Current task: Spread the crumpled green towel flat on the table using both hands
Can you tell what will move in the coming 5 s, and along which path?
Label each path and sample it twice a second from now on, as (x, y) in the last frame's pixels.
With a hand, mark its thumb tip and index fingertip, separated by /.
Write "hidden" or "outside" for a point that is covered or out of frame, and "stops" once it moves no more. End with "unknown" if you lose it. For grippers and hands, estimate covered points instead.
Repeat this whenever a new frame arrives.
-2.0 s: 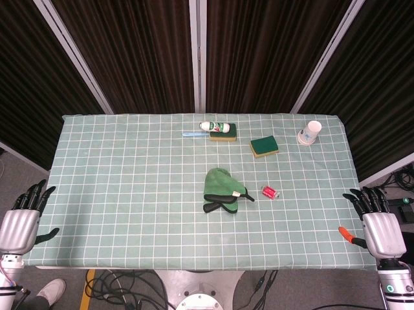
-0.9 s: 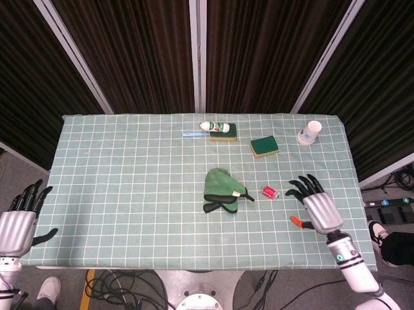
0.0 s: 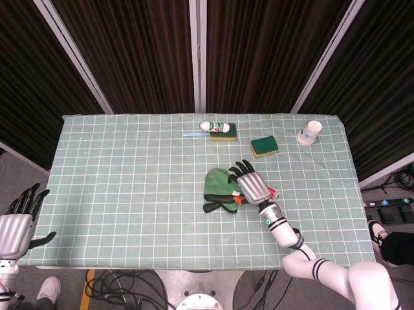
green towel with black trim: (223, 191) (223, 189) (223, 185) (224, 177) (219, 165) (203, 166) (192, 161) (183, 158) (191, 152) (188, 167) (183, 170)
left robot hand: (56, 233)/(49, 191) (56, 232)/(49, 190) (70, 221)/(64, 180) (101, 198)/(96, 160) (126, 191)/(123, 157) (137, 186)/(131, 161) (147, 180)/(141, 162) (155, 176)/(149, 160) (158, 177)/(152, 161) (159, 183)/(153, 165) (160, 191)/(155, 170)
right robot hand: (234, 198)/(229, 181) (236, 190)/(233, 180) (232, 175)/(229, 170) (227, 156)/(224, 150) (217, 143)/(213, 137) (192, 147)/(188, 142) (173, 148)/(168, 144) (170, 136)/(165, 131) (174, 132)/(170, 127) (166, 148)/(161, 144) (161, 155)/(157, 151)

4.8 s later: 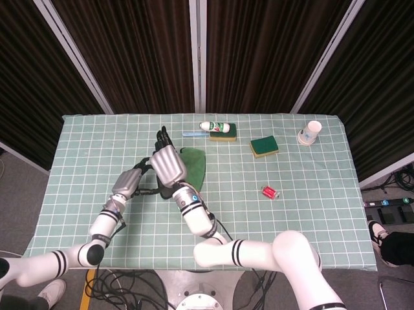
green towel with black trim: (184, 170) (182, 170) (181, 171) (182, 172) (179, 168) (173, 154) (170, 161) (170, 182) (171, 193) (172, 200) (174, 206)
left robot hand: (160, 190)/(155, 166) (160, 194)/(157, 175) (157, 195)/(156, 183) (150, 189)/(148, 184) (139, 171)/(135, 167) (126, 146)/(121, 143) (128, 166)/(124, 162) (129, 194)/(126, 189) (130, 210)/(128, 204) (132, 226)/(138, 204) (129, 234)/(141, 198)
right robot hand: (160, 156)/(155, 152) (163, 154)/(159, 150) (168, 155)/(164, 150) (178, 158)/(173, 153) (188, 157)/(184, 151) (190, 142)/(186, 136) (194, 156)/(190, 152) (197, 181)/(192, 176) (197, 198)/(192, 193) (196, 212)/(190, 207) (194, 224)/(188, 219)

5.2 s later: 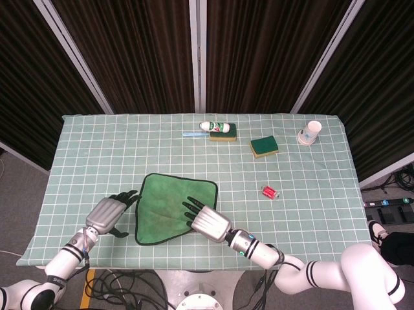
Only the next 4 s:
green towel with black trim: (175, 209) (175, 213) (175, 214) (175, 214) (175, 214) (179, 211) (183, 206) stops
left robot hand: (128, 234)/(140, 197) (122, 229)/(135, 192) (122, 222)/(130, 184) (120, 220)/(127, 182) (117, 222)/(123, 183) (116, 222)/(122, 183) (116, 222)/(122, 183) (109, 216)/(113, 177) (101, 209)/(100, 169)
right robot hand: (194, 228)/(188, 223) (202, 254)/(178, 224) (213, 218)/(202, 194) (214, 193)/(209, 172) (209, 191)/(203, 173) (212, 188)/(206, 174) (216, 183)/(207, 165) (225, 179)/(213, 151) (239, 175)/(228, 145)

